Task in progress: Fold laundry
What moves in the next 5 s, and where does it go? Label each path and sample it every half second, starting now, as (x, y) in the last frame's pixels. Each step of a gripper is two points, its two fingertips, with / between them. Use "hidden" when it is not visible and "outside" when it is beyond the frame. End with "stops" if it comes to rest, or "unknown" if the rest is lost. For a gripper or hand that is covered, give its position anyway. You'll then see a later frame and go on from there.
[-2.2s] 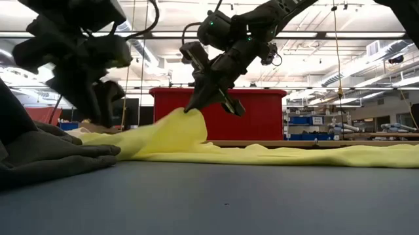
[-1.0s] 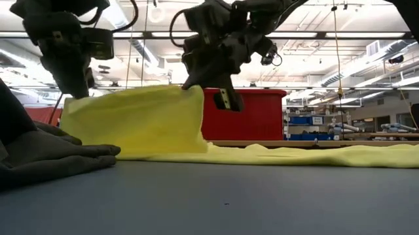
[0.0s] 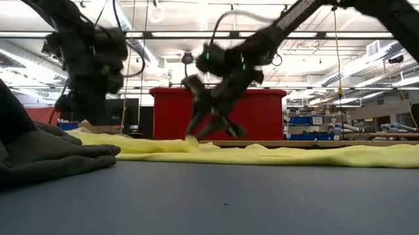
yellow shirt: (245, 151) (245, 151) (245, 151) (243, 150) (238, 149) (236, 149) (237, 150) (239, 151) (239, 151) (239, 151) (236, 149)
robot's left gripper: (96, 125)/(102, 119) (76, 120)/(84, 113) (70, 138)/(79, 133) (82, 144)/(83, 143) (74, 140)/(74, 140) (52, 130)/(52, 130) (55, 120)/(61, 112) (84, 135)/(92, 129) (99, 145)/(102, 141) (103, 142)/(104, 142) (114, 129)/(114, 129)
robot's right gripper: (185, 131)/(192, 138) (192, 140)/(204, 147) (185, 135)/(196, 143) (185, 137)/(196, 143) (184, 156)/(187, 157) (188, 140)/(189, 141) (188, 119)/(202, 134) (179, 124)/(191, 135) (174, 123)/(185, 133) (177, 139)/(180, 142) (185, 135)/(185, 135)

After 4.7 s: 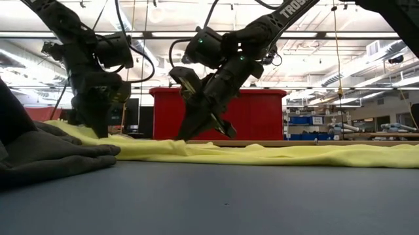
yellow shirt: (239, 151) (234, 148) (239, 150) (243, 150) (248, 153) (252, 157) (252, 157) (252, 157) (252, 157) (252, 156) (250, 151)
robot's left gripper: (105, 141)/(105, 141) (114, 123)/(114, 123) (119, 113)/(123, 110) (76, 149)/(80, 144) (44, 138)/(51, 129) (133, 110)/(140, 103) (149, 127)/(158, 123) (136, 149)/(146, 148) (153, 147)/(153, 147) (152, 146)/(152, 146) (162, 113)/(162, 113)
robot's right gripper: (178, 139)/(179, 140) (189, 132)/(190, 132) (210, 116)/(218, 121) (312, 150)/(320, 151) (318, 123)/(323, 133) (313, 123)/(318, 126) (292, 123)/(299, 126) (291, 124)/(300, 127) (336, 131)/(344, 131) (338, 159)/(349, 159) (318, 128)/(319, 128)

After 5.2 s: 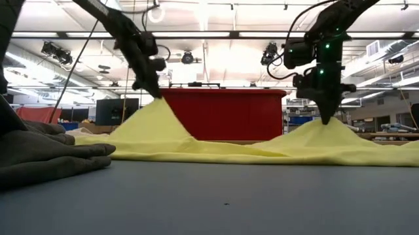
yellow shirt: (249, 147) (244, 144) (244, 141) (251, 140) (251, 139) (255, 144) (259, 148) (262, 147) (265, 148) (274, 149) (286, 152)
robot's left gripper: (160, 99)/(160, 99) (143, 73)/(143, 73) (99, 90)/(99, 90) (112, 68)/(112, 68) (81, 91)/(81, 91) (116, 75)/(118, 69) (143, 129)/(148, 124) (155, 160)/(159, 156) (160, 141)/(164, 140) (165, 106)/(166, 106) (157, 140)/(157, 140)
robot's right gripper: (327, 124)/(327, 124) (345, 126)/(345, 126) (369, 123)/(369, 123) (397, 116)/(397, 116) (398, 117)/(399, 118) (414, 105)/outside (379, 117)/(393, 119) (400, 140)/(412, 139) (401, 163)/(412, 165) (333, 111)/(342, 124) (382, 158)/(384, 158)

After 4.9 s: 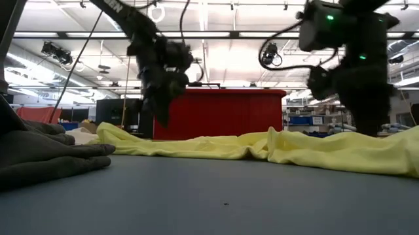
yellow shirt: (282, 150) (304, 157) (321, 169) (319, 169) (318, 169) (318, 169) (314, 169) (311, 169) (311, 169) (308, 148) (318, 156)
robot's left gripper: (166, 128)/(166, 128) (168, 150)/(168, 150) (188, 123)/(188, 123) (182, 85)/(182, 85) (129, 19)/(129, 18) outside outside (49, 11)/outside outside (44, 12)/outside outside
robot's right gripper: (367, 148)/(370, 149) outside outside (385, 123)/(368, 140) (326, 163)/(309, 170) (318, 132)/(306, 144) (330, 160)/(312, 175) (287, 150)/(286, 153) (339, 145)/(313, 169) (340, 16)/(337, 22) outside

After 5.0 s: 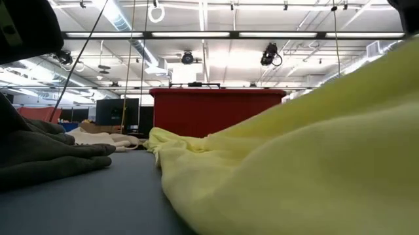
yellow shirt: (318, 156) (314, 168) (315, 171) (319, 165) (324, 165) (329, 166) stops
robot's left gripper: outside (70, 8)/outside (157, 56)/(163, 33) (216, 100)/(225, 90) (185, 142)/(192, 139) (189, 134)/(193, 131) (206, 123)/(211, 117) (203, 129)/(210, 120) (205, 132)/(212, 125) (212, 137)/(217, 130) (208, 140)/(213, 136)
robot's right gripper: outside outside outside (368, 101)/(358, 111) (261, 150)/(265, 152) (288, 151)/(292, 153) (267, 123)/(278, 129) (261, 148)/(272, 154) (264, 143)/(265, 144) stops

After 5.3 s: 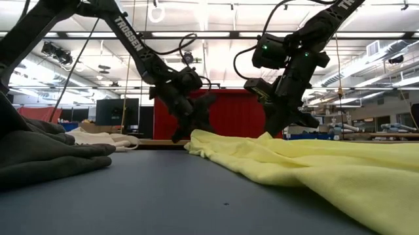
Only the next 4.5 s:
yellow shirt: (331, 166) (330, 165) (330, 164) (331, 166) (331, 166) (331, 166) (332, 169) (335, 174) stops
robot's left gripper: (209, 146)/(216, 139) (225, 116)/(226, 116) (244, 118)/(244, 118) (234, 113)/(240, 104) (213, 151)/(221, 145) (230, 96)/(237, 83) (232, 159)/(249, 147) (220, 160)/(232, 151) (221, 104)/(228, 93) (247, 52)/(237, 2)
robot's right gripper: (266, 141)/(266, 141) (267, 133)/(267, 133) (291, 135)/(292, 135) (280, 130)/(291, 136) (266, 147)/(276, 151) (278, 103)/(285, 112) (327, 160)/(330, 164) (279, 154)/(284, 157) (308, 119)/(310, 124) outside

